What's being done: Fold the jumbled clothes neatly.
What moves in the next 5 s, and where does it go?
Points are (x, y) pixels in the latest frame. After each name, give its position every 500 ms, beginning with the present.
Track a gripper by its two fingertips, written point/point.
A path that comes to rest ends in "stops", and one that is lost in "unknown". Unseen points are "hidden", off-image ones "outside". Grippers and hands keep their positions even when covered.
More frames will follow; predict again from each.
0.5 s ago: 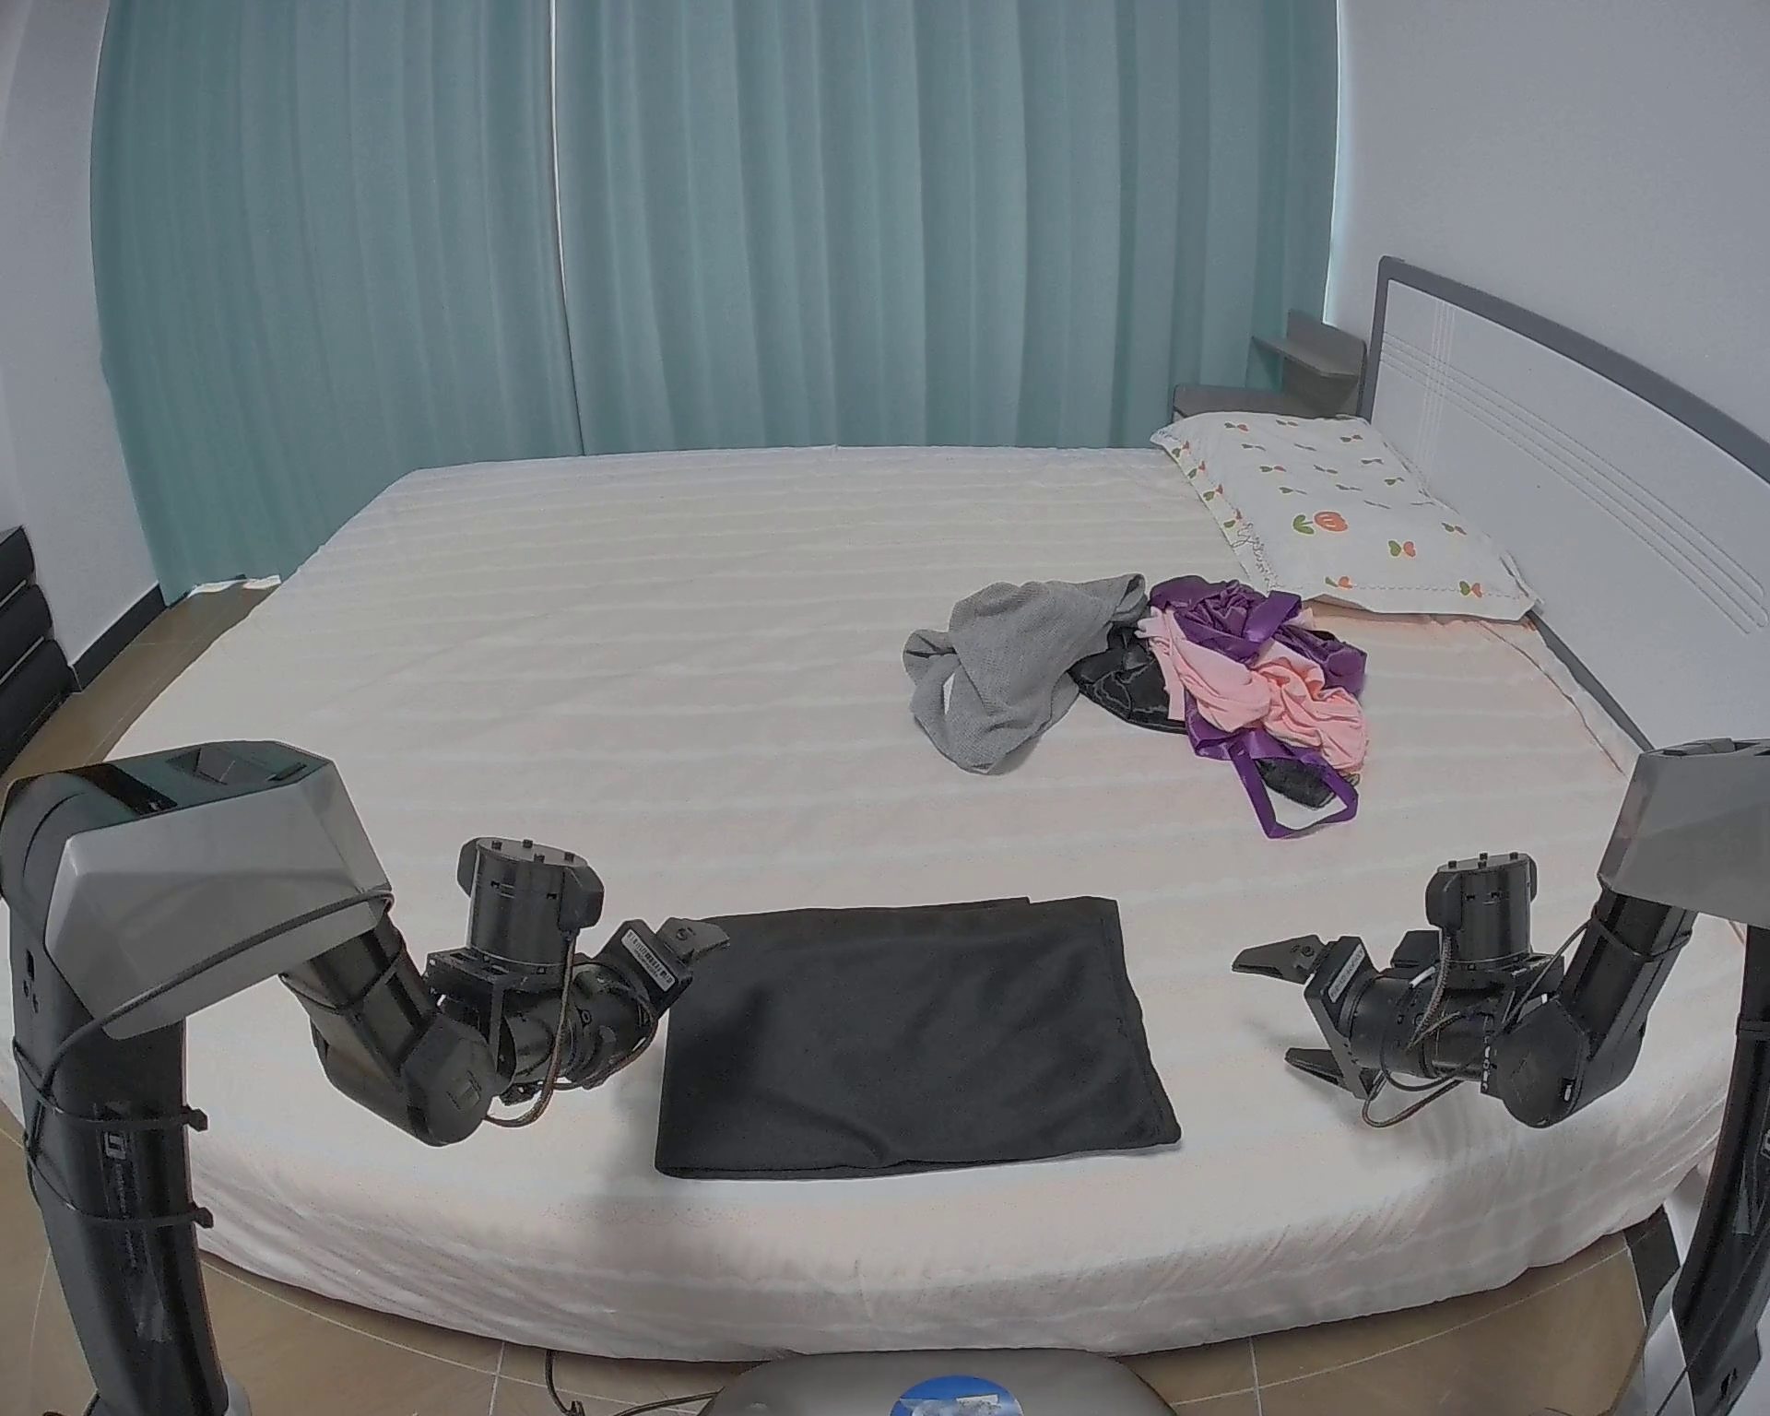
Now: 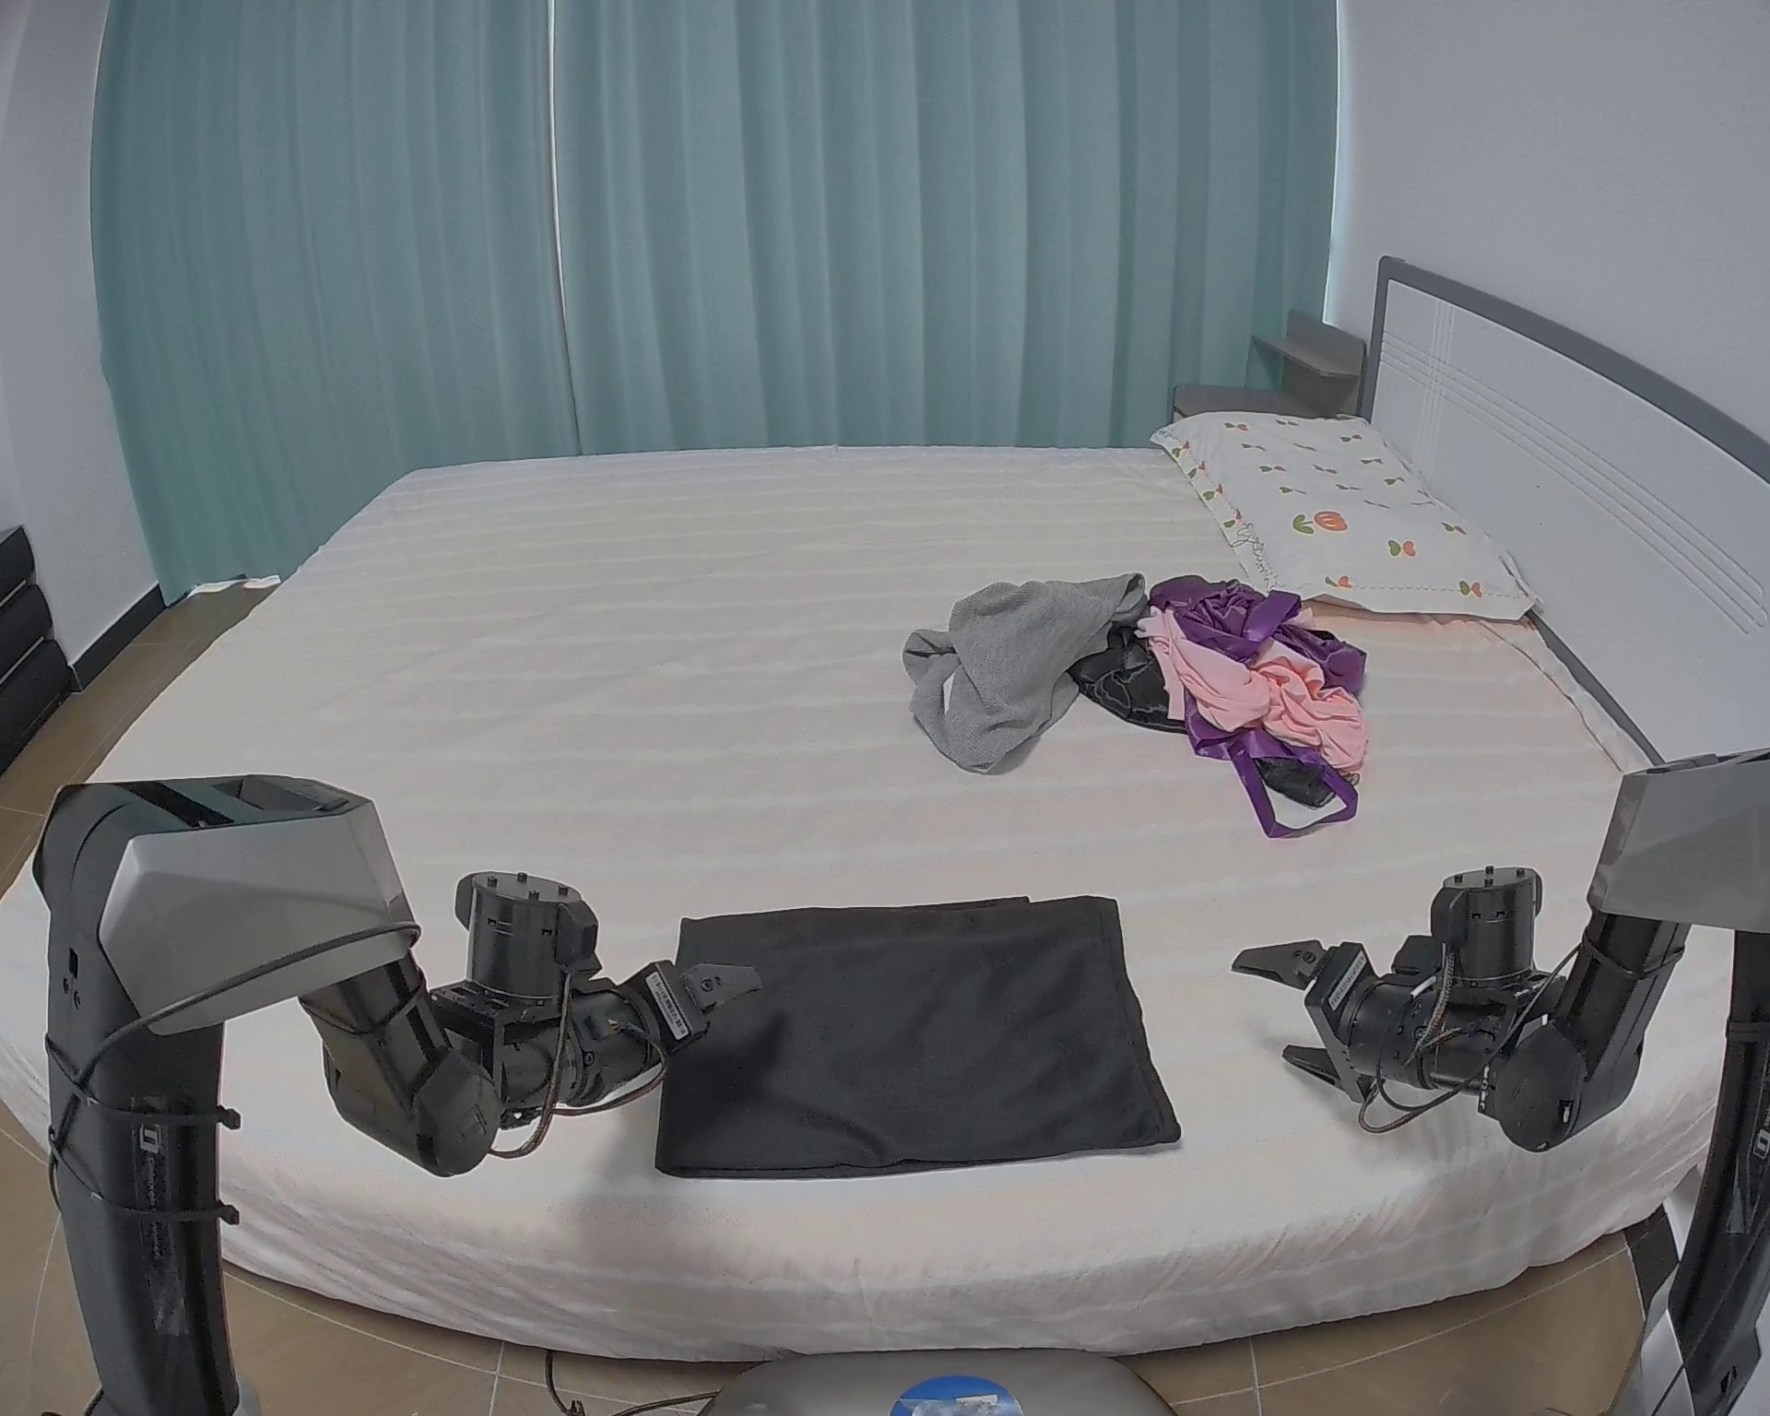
folded black garment: (913, 1040) (907, 1039) (901, 1038) (895, 1037) (889, 1038) (865, 1042) (836, 1050) (813, 1058) (811, 1068) (816, 1080) (818, 1086)
robot's left gripper: (661, 1039)/(750, 981) (667, 1049)/(759, 1006) (704, 1031)/(710, 1027) (681, 1029)/(688, 1025) (669, 1022)/(676, 1018) (641, 1016)/(647, 1012) (605, 1014)/(611, 1010) (583, 1028)/(589, 1023) (580, 1049)/(586, 1044) (584, 1076)/(590, 1072) (545, 1104)/(624, 1034)
robot's right gripper: (1239, 968)/(1288, 1054) (1232, 978)/(1283, 1064) (1232, 978)/(1282, 1064) (1232, 978)/(1282, 1064) (1232, 978)/(1282, 1064) (1231, 979)/(1281, 1064) (1212, 972)/(1265, 1056) (1174, 972)/(1233, 1054) (1146, 967)/(1212, 1049) (1136, 965)/(1203, 1045) (1125, 979)/(1195, 1058)

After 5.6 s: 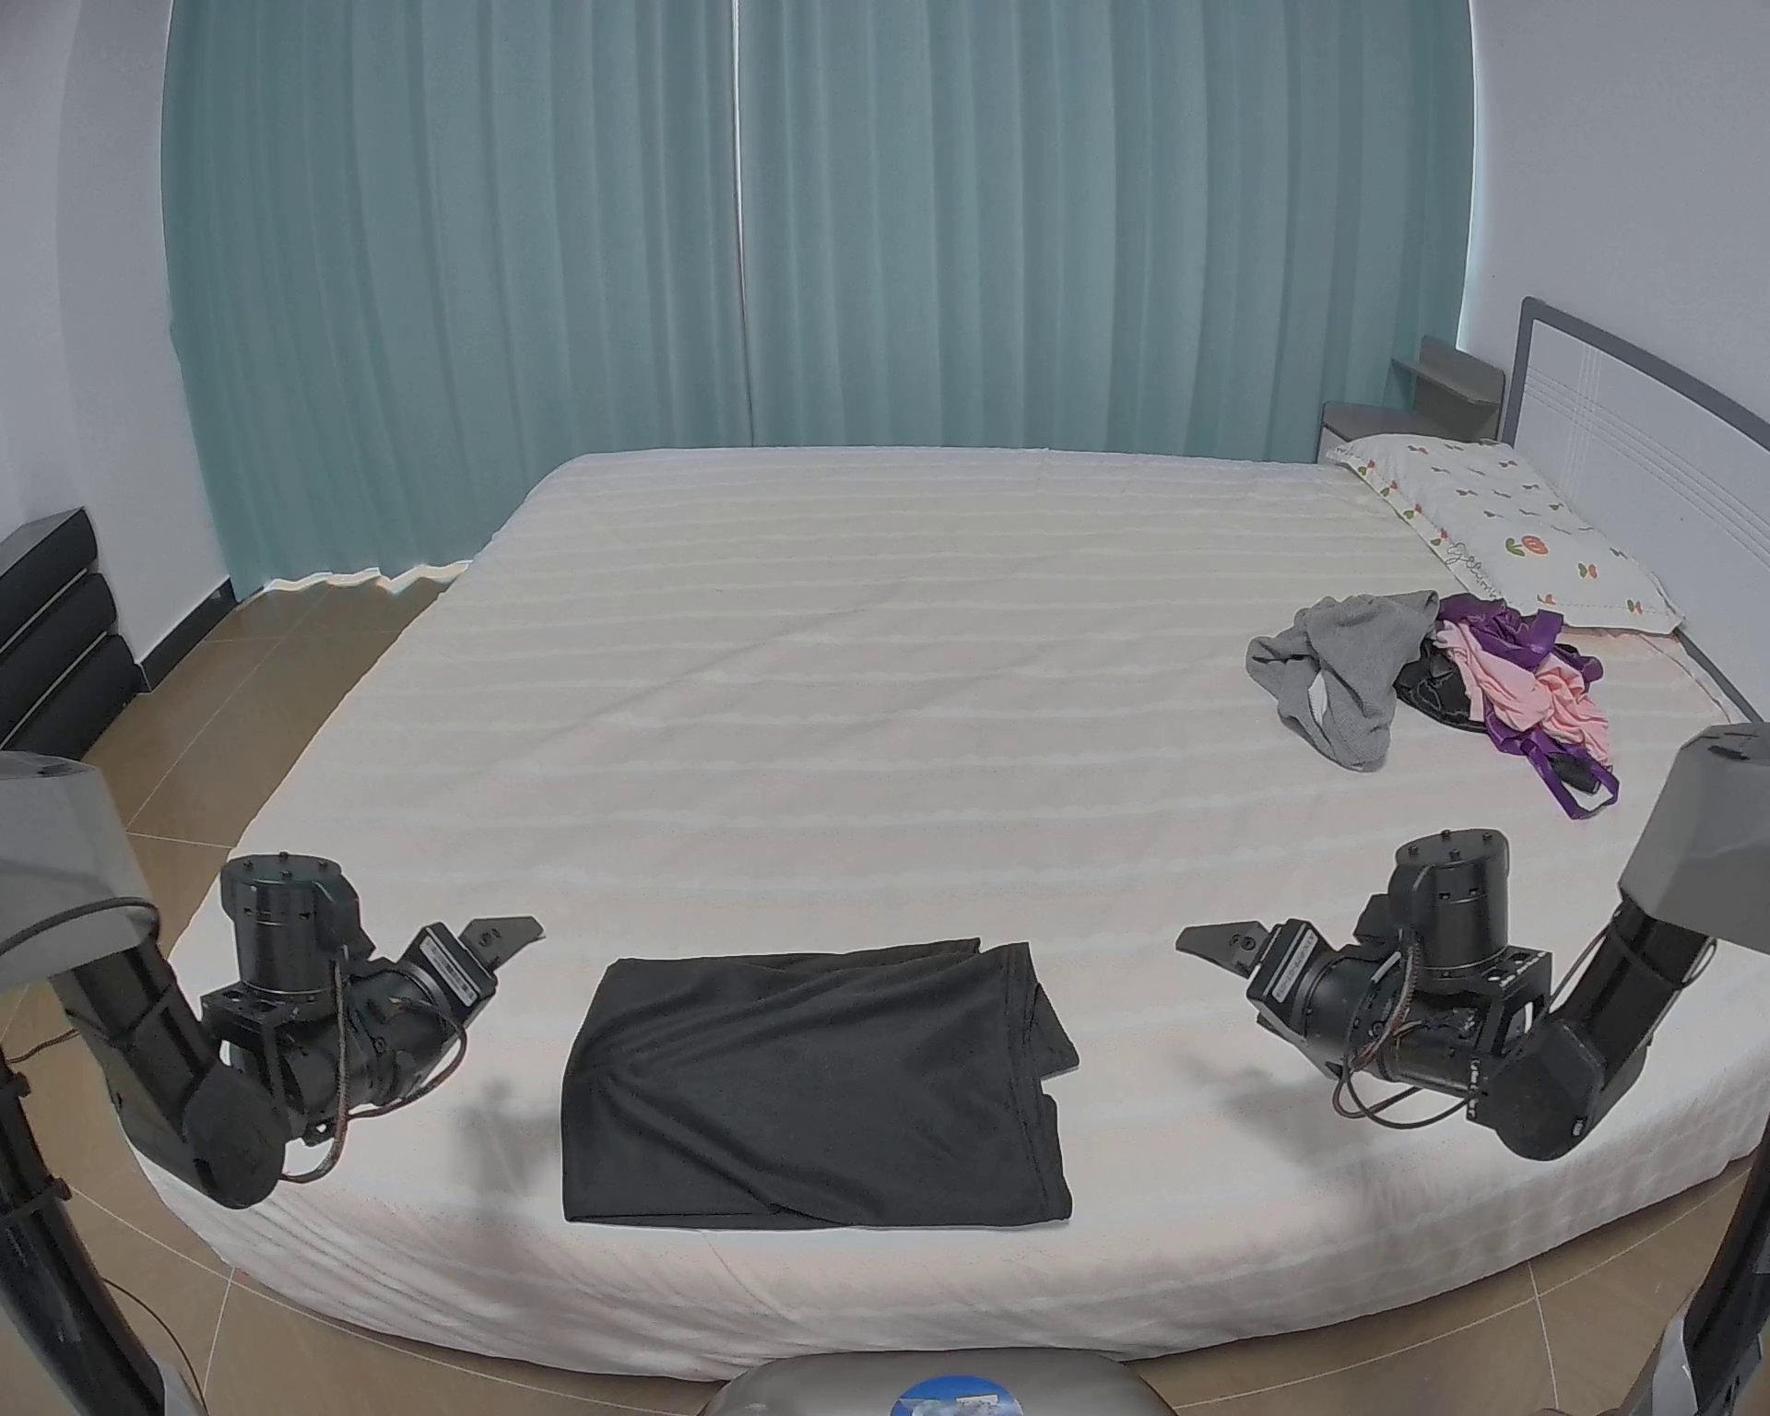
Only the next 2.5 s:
robot's left gripper: (463, 1022)/(535, 934) (332, 910)/(404, 813) (165, 878)/(232, 788) (32, 1012)/(101, 999) outside/(52, 1144) outside/(13, 1093)
robot's right gripper: (1184, 947)/(1261, 1022) (1337, 856)/(1423, 912) (1545, 888)/(1619, 917) (1669, 1125)/(1743, 1088) (1728, 1169)/outside (1768, 1090)/outside

